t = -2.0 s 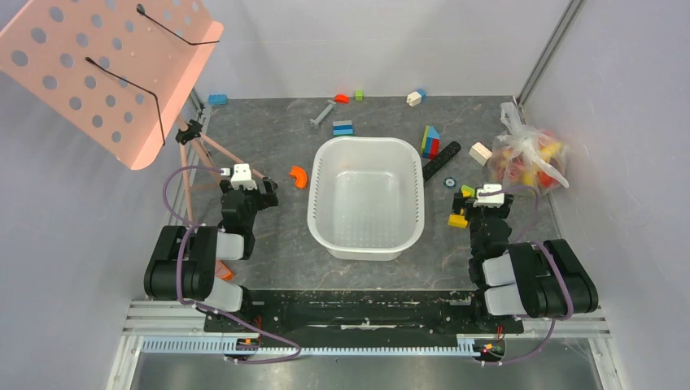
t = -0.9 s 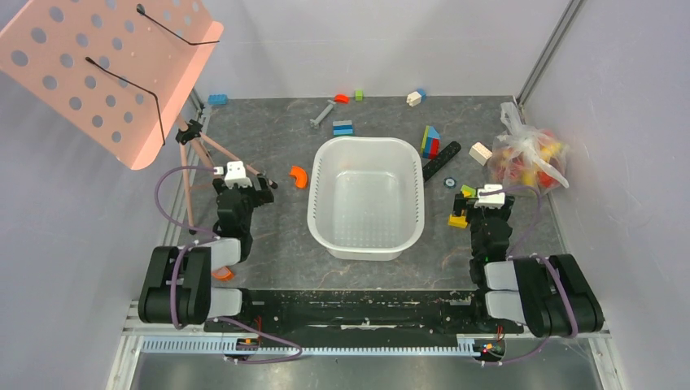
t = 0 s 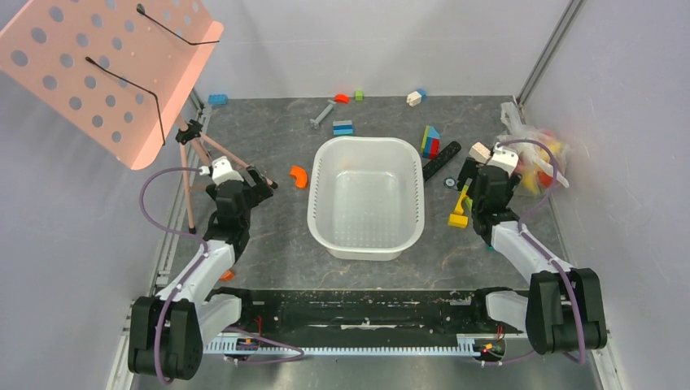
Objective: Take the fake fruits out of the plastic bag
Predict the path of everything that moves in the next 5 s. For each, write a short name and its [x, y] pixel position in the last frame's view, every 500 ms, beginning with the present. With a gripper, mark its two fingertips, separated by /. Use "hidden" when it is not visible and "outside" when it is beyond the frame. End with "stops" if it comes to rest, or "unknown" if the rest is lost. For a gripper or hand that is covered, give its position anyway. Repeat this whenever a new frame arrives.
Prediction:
clear plastic bag of fake fruits: [528, 156] [528, 156] [528, 156] [528, 156] [528, 156] [528, 156] [522, 156] [514, 151] [507, 146] [507, 140] [506, 135]
white plastic basket: [365, 198] [365, 198] [365, 198] [365, 198] [365, 198] [365, 198] [365, 198] [365, 198] [365, 198] [369, 193] [370, 177]
robot's left gripper: [237, 190]/[263, 178] [250, 194]/[272, 179] [275, 188]/[296, 176] [278, 184]/[300, 174] [283, 184]/[305, 175] [285, 185]/[307, 176] [290, 185]/[311, 175] [302, 181]/[327, 178] [301, 188]/[326, 187] [318, 185]/[327, 184] [330, 156]/[334, 155]
robot's right gripper: [466, 176]/[497, 186] [469, 173]/[501, 182] [483, 155]/[518, 164] [511, 120]/[547, 129] [511, 129]/[544, 137] [512, 142]/[542, 152] [518, 150]/[525, 153] [515, 159]/[516, 159] [526, 138]/[526, 138] [530, 131]/[531, 131] [527, 129]/[527, 130]

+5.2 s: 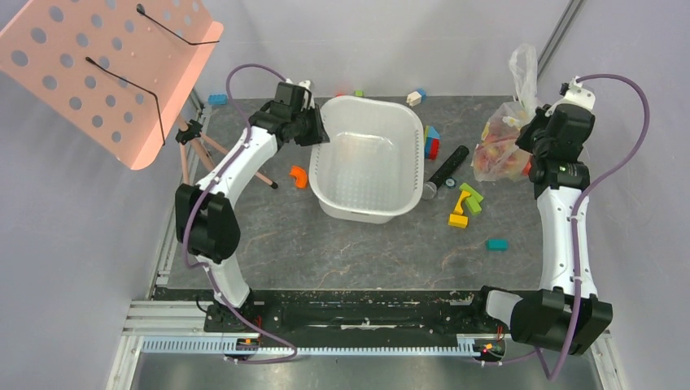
clear plastic bag of fake fruits: [506, 135] [504, 134] [490, 128] [468, 122] [457, 119] [464, 123] [465, 126] [470, 124] [474, 120] [474, 120] [455, 133]
white plastic basket: [367, 158] [364, 142] [375, 140] [382, 143] [387, 146] [390, 156] [388, 180] [383, 195] [386, 185] [393, 163] [398, 149]
robot's left gripper: [323, 141]/[328, 140] [320, 134]/[324, 132] [329, 132]/[338, 127] [334, 137]/[352, 126] [346, 134]/[356, 131] [353, 142]/[357, 140] [347, 163]/[351, 163] [336, 196]/[339, 195] [341, 182]/[344, 181] [353, 147]/[357, 146] [350, 138]/[371, 132]
robot's right gripper: [526, 129]/[527, 129] [522, 129]/[522, 129] [508, 127]/[509, 127] [484, 110]/[484, 110] [473, 111]/[474, 111] [481, 112]/[482, 112] [479, 118]/[480, 118] [490, 115]/[491, 115] [495, 112]/[496, 112] [494, 114]/[495, 114] [470, 122]/[471, 122]

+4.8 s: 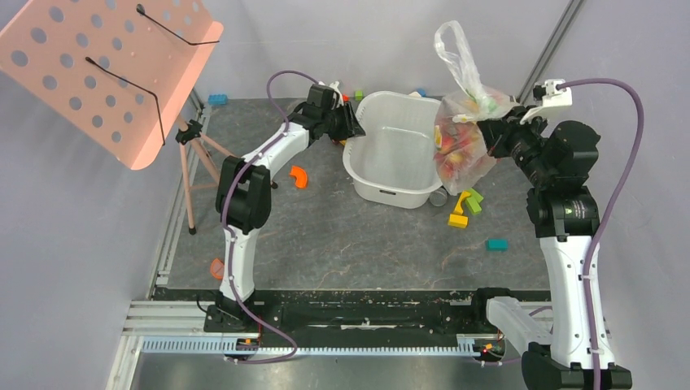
clear plastic bag of fake fruits: [469, 127] [424, 145] [353, 225] [364, 244] [365, 244] stops
robot's left gripper: [356, 136]/[364, 134] [339, 136]/[361, 128] [284, 141]/[302, 130] [296, 167]/[316, 162] [312, 186]/[337, 187] [329, 211]/[356, 220] [338, 205]/[368, 213] [343, 209]/[372, 217] [346, 212]/[372, 223] [348, 215]/[370, 227] [356, 213]/[367, 219]
robot's right gripper: [482, 120]/[483, 119] [439, 130]/[439, 130] [361, 203]/[361, 203] [372, 236]/[372, 236] [367, 228]/[382, 218] [382, 218]/[401, 210] [389, 225]/[406, 217] [391, 232]/[406, 224] [391, 234]/[407, 225] [392, 236]/[406, 227] [386, 247]/[397, 237]

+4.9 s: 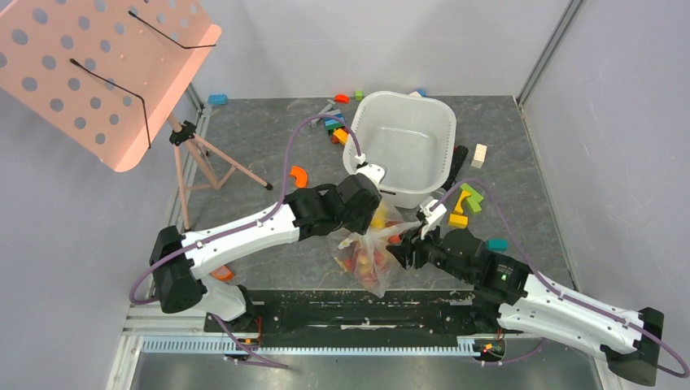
robot's left gripper: [355, 213]/[368, 220] [363, 216]/[363, 216] [364, 217]/[364, 217] [365, 218]/[365, 218] [365, 218]/[365, 218] [364, 216]/[364, 216] [335, 202]/[335, 202] [321, 210]/[321, 210] stops
robot's right gripper: [387, 246]/[398, 236] [382, 251]/[394, 240] [371, 260]/[390, 248] [369, 253]/[390, 246] [365, 252]/[383, 246] [379, 249]/[379, 249] [402, 243]/[402, 243] [422, 242]/[422, 242] [396, 239]/[421, 226] [375, 240]/[387, 213] [370, 233]/[376, 209]

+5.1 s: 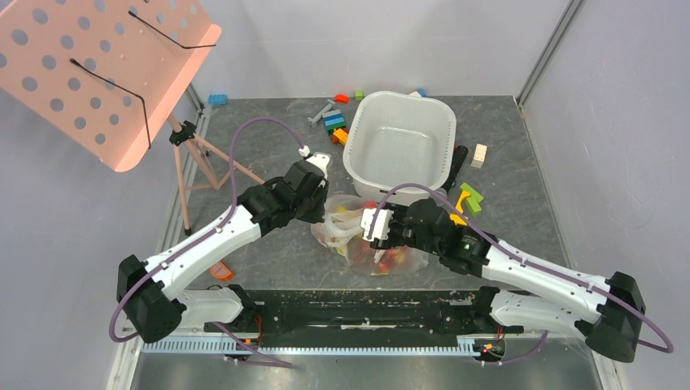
clear plastic bag of fake fruits: [368, 236] [369, 236] [373, 232] [376, 232] [377, 232] [377, 232] [377, 232] [378, 231] [380, 229] [374, 228] [362, 231]
robot's left gripper: [323, 211]/[323, 211] [324, 211]/[324, 211] [324, 212]/[324, 212] [308, 209]/[332, 216] [347, 218]/[368, 245] [374, 219]/[384, 255] [382, 214]/[388, 241] [378, 220]/[382, 237] [373, 214]/[374, 217] [329, 181]/[329, 181] [330, 181]/[330, 181]
robot's right gripper: [372, 229]/[376, 210] [378, 216]/[378, 216] [399, 208]/[399, 208] [410, 210]/[410, 210] [409, 210]/[409, 210] [407, 211]/[407, 211] [406, 212]/[406, 212] [408, 212]/[408, 212] [414, 209]/[414, 209] [415, 205]/[415, 205] [383, 204]/[406, 182]

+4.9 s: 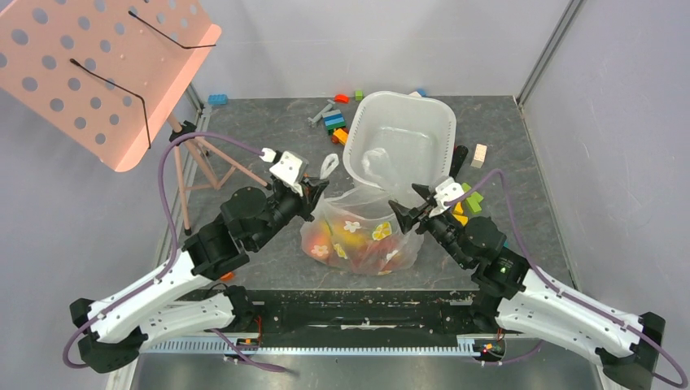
clear plastic bag of fake fruits: [362, 231] [360, 232] [361, 232] [361, 231] [361, 230] [354, 210] [348, 215] stops
robot's left gripper: [328, 179]/[328, 179] [332, 183]/[332, 183] [328, 182]/[328, 182] [327, 184]/[327, 184] [326, 184]/[326, 184] [315, 161]/[315, 161] [317, 183]/[317, 183] [317, 182]/[317, 182] [323, 181]/[323, 181] [320, 179]/[320, 179] [317, 181]/[317, 181]
robot's right gripper: [389, 200]/[410, 185] [368, 197]/[392, 171] [357, 173]/[379, 152] [365, 163]/[387, 145] [370, 159]/[378, 153] [397, 126]/[397, 126] [392, 179]/[413, 159] [411, 150]/[430, 136] [361, 141]/[376, 137] [324, 144]/[328, 144] [337, 156]/[337, 156]

